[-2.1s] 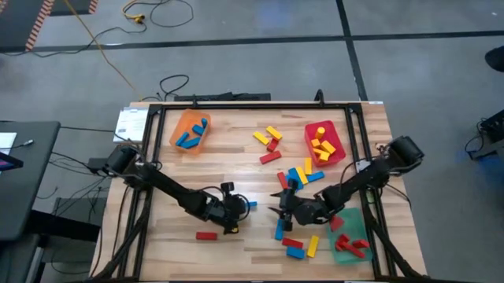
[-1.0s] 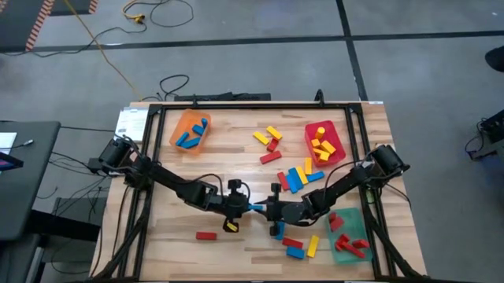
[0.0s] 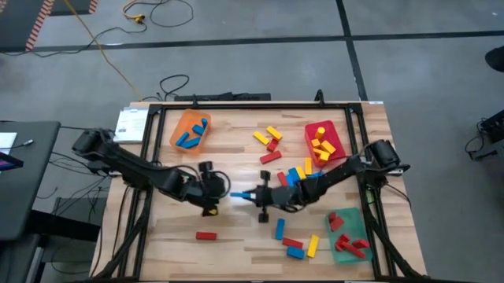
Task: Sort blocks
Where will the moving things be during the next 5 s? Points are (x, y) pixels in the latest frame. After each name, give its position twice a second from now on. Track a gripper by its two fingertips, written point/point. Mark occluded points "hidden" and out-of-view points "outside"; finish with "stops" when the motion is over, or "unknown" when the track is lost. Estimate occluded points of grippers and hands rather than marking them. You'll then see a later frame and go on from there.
blue block: (241, 195) (222, 148) (208, 131) (196, 120) (192, 120) (193, 124) (194, 133) stops
robot's left gripper: (224, 180)/(225, 191) (197, 176)/(200, 186) (198, 182)/(201, 191) (199, 181)/(202, 191) (199, 181)/(202, 191) (200, 182)/(203, 191) (200, 182)/(203, 191) (200, 181)/(203, 191) (205, 185)/(206, 195) stops
robot's right gripper: (243, 197)/(243, 193) (224, 152)/(225, 149) (206, 134)/(207, 131) (198, 124)/(199, 121) (194, 124)/(195, 120) (195, 129)/(196, 126) (194, 129)/(196, 124) (195, 132)/(198, 122) (207, 131)/(209, 120) (232, 128)/(233, 116) (259, 131)/(260, 119)

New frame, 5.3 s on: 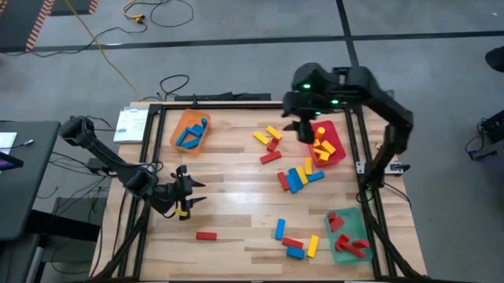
blue block: (315, 177) (315, 177) (315, 177) (315, 177) (315, 177) (315, 177) hidden hidden hidden hidden (294, 194)
blue block: (291, 184) (291, 184) (291, 184) (291, 184) (291, 184) (291, 184) (291, 184) (291, 184) (291, 184) (284, 184) (280, 184)
robot's left gripper: (206, 186)/(207, 196) (209, 188)/(210, 199) (208, 201)/(207, 212) (210, 212)/(209, 223) (216, 203)/(216, 214) (218, 198)/(218, 209) (219, 197)/(219, 208) (219, 197)/(219, 208) (220, 196)/(219, 207) (224, 197)/(223, 208) (234, 187)/(233, 199)
robot's right gripper: (283, 132)/(282, 119) (308, 147)/(304, 133) (316, 176)/(311, 163) (315, 192)/(310, 180) (309, 195)/(307, 183) (309, 193)/(309, 182) (315, 185)/(317, 175) (314, 180)/(316, 170) (313, 182)/(315, 173) (307, 187)/(307, 183) (292, 202)/(292, 197)

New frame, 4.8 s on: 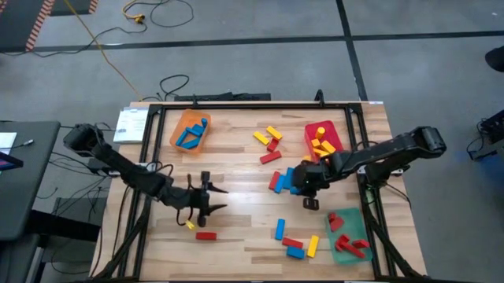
blue block: (299, 189) (287, 202) (281, 206) (287, 210) (286, 207) stops
thick blue block: (288, 178) (288, 178) (288, 178) (288, 178) (288, 178) (288, 178) (288, 178) (288, 178) (280, 177) stops
yellow block: hidden hidden hidden (296, 178) (296, 178) (296, 178) hidden hidden (285, 186) stops
robot's left gripper: (229, 193)/(228, 204) (239, 187)/(237, 199) (264, 198)/(260, 208) (265, 200)/(260, 209) (263, 203)/(258, 212) (260, 203)/(255, 212) (257, 202)/(252, 211) stops
robot's right gripper: (298, 195)/(298, 191) (285, 207)/(284, 203) (280, 211)/(279, 207) (287, 215)/(286, 211) (282, 225)/(281, 219) (298, 203)/(299, 191) (300, 188)/(302, 176) (299, 179)/(300, 169) (288, 189)/(289, 179) (296, 192)/(297, 182) (282, 195)/(283, 185)

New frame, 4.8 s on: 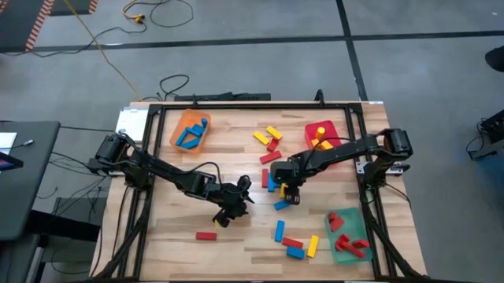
robot's left gripper: (254, 203)/(249, 212) (255, 203)/(249, 212) (255, 203)/(249, 212) (255, 203)/(249, 212) (254, 203)/(249, 212) (254, 203)/(249, 212) (254, 203)/(249, 212) (254, 203)/(249, 212) (254, 203)/(249, 212) (259, 198)/(255, 208) (263, 192)/(260, 202)
robot's right gripper: (287, 193)/(288, 183) (283, 195)/(284, 185) (292, 195)/(293, 184) (292, 196)/(291, 186) (300, 196)/(294, 186) (301, 192)/(293, 184) (300, 191)/(291, 185) (302, 188)/(294, 182) (300, 186)/(298, 184) (291, 189)/(290, 186) (283, 185)/(282, 182)

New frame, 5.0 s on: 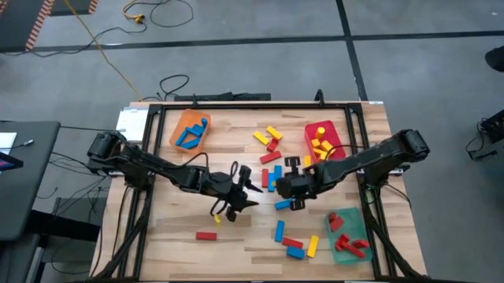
yellow block: (281, 184) (277, 180) (273, 177) stops
robot's left gripper: (263, 192)/(260, 202) (268, 172)/(268, 184) (270, 169)/(270, 180) (270, 174)/(270, 177) stops
robot's right gripper: (283, 185)/(282, 182) (272, 179)/(272, 176) (270, 180)/(270, 176) (269, 178)/(269, 175) (273, 181)/(274, 170) (276, 179)/(276, 173) (279, 181)/(279, 177) (283, 183)/(283, 179) (278, 183)/(278, 179) (275, 181)/(275, 177) (273, 179)/(273, 175)

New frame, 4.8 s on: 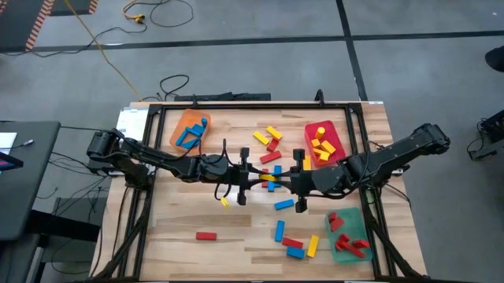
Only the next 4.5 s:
yellow block: (269, 178) (274, 172) (292, 155) (301, 152) (310, 149) (317, 147) hidden hidden hidden (323, 149)
red block: (206, 236) (206, 236) (206, 236) (206, 236) (206, 236) (206, 236) (206, 236) (206, 236) (214, 230) (222, 225)
robot's left gripper: (270, 176)/(269, 179) (269, 167)/(269, 179) (263, 162)/(263, 177) (253, 173)/(252, 188) (242, 194)/(238, 208) (224, 205)/(219, 218) (205, 227)/(201, 241) (203, 228)/(202, 243) (204, 232)/(203, 238) (220, 220)/(219, 225)
robot's right gripper: (273, 180)/(273, 176) (277, 176)/(277, 172) (292, 158)/(293, 155) (319, 139)/(320, 137) (330, 143)/(332, 141) (325, 144)/(330, 139) (320, 147)/(327, 138) (313, 148)/(319, 139) (305, 158)/(309, 147) (301, 190)/(301, 177)

